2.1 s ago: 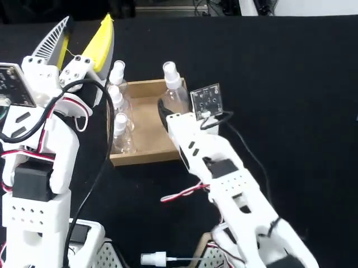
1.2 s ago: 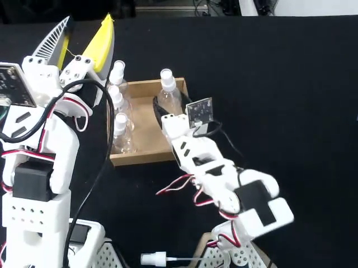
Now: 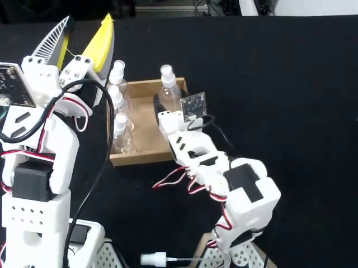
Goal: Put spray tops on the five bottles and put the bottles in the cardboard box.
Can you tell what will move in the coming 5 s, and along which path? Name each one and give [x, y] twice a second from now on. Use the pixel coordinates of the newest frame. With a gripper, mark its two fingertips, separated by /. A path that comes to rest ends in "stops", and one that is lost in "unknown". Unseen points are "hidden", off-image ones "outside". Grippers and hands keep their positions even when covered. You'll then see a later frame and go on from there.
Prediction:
clear bottle with white spray top: [170, 92] [173, 88] [164, 88] [161, 90] [191, 82] [281, 75] [329, 108] [322, 118] [317, 126] [312, 125] [313, 126]
right gripper: [156, 94]/[182, 89] [158, 93]/[185, 87] [150, 95]/[175, 89] [148, 94]/[171, 86] [179, 80]/[204, 74] [266, 72]/[293, 77] [314, 102]/[339, 113] [308, 110]/[333, 121] [303, 117]/[328, 128] [298, 115]/[323, 126] [297, 117]/[327, 129]

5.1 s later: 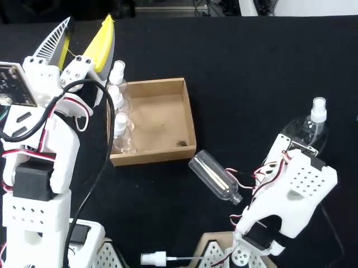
left gripper: [70, 17]/[109, 15] [70, 17]/[109, 15] [70, 17]/[109, 15] [70, 17]/[109, 15] [70, 17]/[109, 15] [71, 18]/[110, 15] [75, 19]/[113, 17] [78, 21]/[116, 19] stops
right gripper: [297, 118]/[328, 130] [299, 118]/[336, 147] [300, 119]/[341, 141] [307, 116]/[351, 140] [318, 115]/[355, 147] [325, 115]/[357, 151] [318, 117]/[355, 147] [311, 118]/[352, 142] [305, 120]/[348, 139] [304, 118]/[346, 136] [303, 116]/[337, 131]

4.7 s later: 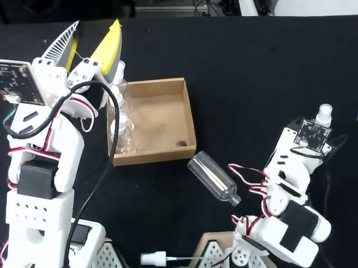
clear bottle with white spray top: [317, 129] [312, 128] [311, 127] [311, 127] [296, 115] [247, 95] [183, 87] [175, 88] [172, 88] stops
left gripper: [79, 21]/[117, 20] [79, 21]/[117, 20] [79, 21]/[117, 20] [79, 21]/[117, 20] [75, 21]/[112, 18] [65, 20]/[102, 16] [58, 20]/[96, 15] stops
right gripper: [305, 117]/[347, 135] [301, 116]/[331, 128] [300, 116]/[323, 125] [300, 116]/[324, 125] [285, 106]/[308, 113] [233, 87]/[259, 89] [167, 80]/[194, 75] [160, 82]/[184, 76] [157, 81]/[181, 75] stops

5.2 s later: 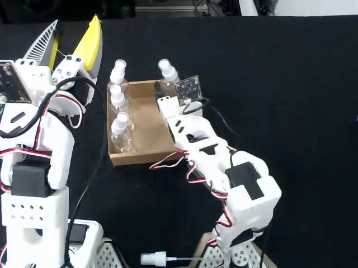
left gripper: [58, 20]/[96, 15] [58, 20]/[96, 15] [58, 20]/[96, 15] [58, 20]/[96, 15] [58, 20]/[96, 15] [58, 20]/[96, 15] [58, 20]/[96, 15] [58, 20]/[96, 15] [58, 20]/[96, 15] [50, 35]/[86, 28] [55, 95]/[85, 87]
right gripper: [157, 81]/[181, 76] [156, 82]/[182, 75] [156, 82]/[184, 74] [155, 83]/[185, 74] [155, 82]/[185, 74] [156, 82]/[186, 74] [158, 81]/[188, 74] [159, 78]/[189, 70] [163, 80]/[194, 71] [206, 86]/[239, 81] [211, 113]/[241, 99]

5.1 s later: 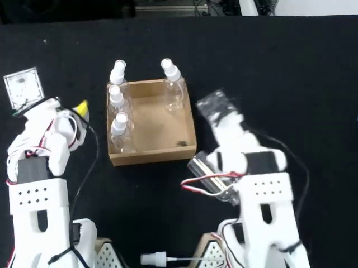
clear bottle without top: [214, 178] [214, 178] [253, 168] [283, 160] [292, 159] [289, 170] [292, 163] [294, 155] [298, 153] [298, 156] [302, 152]
left gripper: [58, 109]/[86, 100] [53, 133]/[78, 124] [49, 137]/[74, 128] [48, 141]/[73, 132] [49, 142]/[73, 133] [49, 142]/[73, 133] [49, 142]/[73, 133] [49, 142]/[73, 133] [49, 142]/[73, 133] [49, 142]/[73, 133] [57, 149]/[80, 143]
right gripper: [209, 120]/[238, 103] [203, 179]/[225, 165] [244, 169]/[267, 165] [275, 158]/[298, 161] [284, 153]/[306, 161] [284, 159]/[305, 170] [285, 159]/[306, 162] [286, 160]/[308, 154] [289, 160]/[310, 152] [289, 162]/[308, 150] [295, 159]/[311, 146]

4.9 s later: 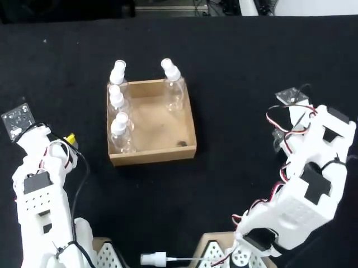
clear bottle without top: [298, 152] [321, 150] [345, 147] [356, 148] [357, 150] [357, 150] [357, 149] [357, 147] [356, 145] [333, 141] [310, 138]
white spray top with tube: [166, 259] [166, 259] [166, 259] [166, 259] [166, 259] hidden hidden hidden [106, 202] [78, 188] [49, 173]
left gripper: [49, 142]/[73, 133] [90, 176]/[105, 181] [132, 209]/[137, 229] [150, 231]/[152, 257] [151, 242]/[152, 264] [152, 250]/[152, 265] [138, 241]/[137, 254] [113, 222]/[112, 235] [88, 202]/[87, 215] [61, 196]/[66, 207] [35, 190]/[45, 199]
right gripper: [290, 160]/[307, 145] [314, 156]/[328, 148] [338, 152]/[350, 151] outside outside outside outside outside [351, 149]/[357, 151] [326, 144]/[340, 146] [300, 140]/[322, 141]

